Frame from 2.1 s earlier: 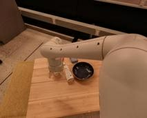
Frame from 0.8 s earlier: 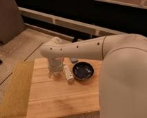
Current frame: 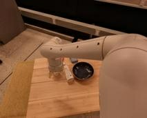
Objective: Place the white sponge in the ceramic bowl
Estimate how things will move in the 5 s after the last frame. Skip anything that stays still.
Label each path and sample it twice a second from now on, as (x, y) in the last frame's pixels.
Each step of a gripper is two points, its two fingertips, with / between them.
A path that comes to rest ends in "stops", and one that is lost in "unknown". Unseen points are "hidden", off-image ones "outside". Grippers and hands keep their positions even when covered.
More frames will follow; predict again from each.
robot's right gripper: (51, 78)/(65, 76) (55, 73)/(69, 71) (61, 60)/(74, 58) (62, 57)/(76, 55) (65, 56)/(78, 54) (65, 55)/(77, 52) (69, 54)/(80, 51) (73, 51)/(83, 49) (72, 49)/(82, 46) (73, 51)/(83, 50) (70, 53)/(80, 52)

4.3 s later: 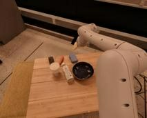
gray-white sponge: (73, 59) (73, 59) (73, 59) (73, 59) (74, 59) (74, 59) (74, 57) (72, 55) (72, 55) (73, 52) (73, 54)
robot's right gripper: (73, 50)/(83, 48) (70, 53)/(80, 52) (69, 54)/(79, 53) (69, 56)/(78, 53) (70, 59)/(79, 56) (70, 60)/(77, 58) (73, 58)/(74, 58) (72, 55)/(73, 55) (71, 55)/(72, 54) (73, 52)/(73, 52) (72, 54)/(73, 53)

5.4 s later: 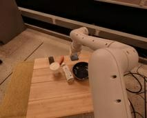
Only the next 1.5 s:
gray-white sponge: (74, 57) (75, 62) (79, 66) (84, 70)
robot's right gripper: (74, 56)/(74, 56) (75, 60)/(75, 60) (78, 65)/(78, 65) (83, 68)/(84, 68)

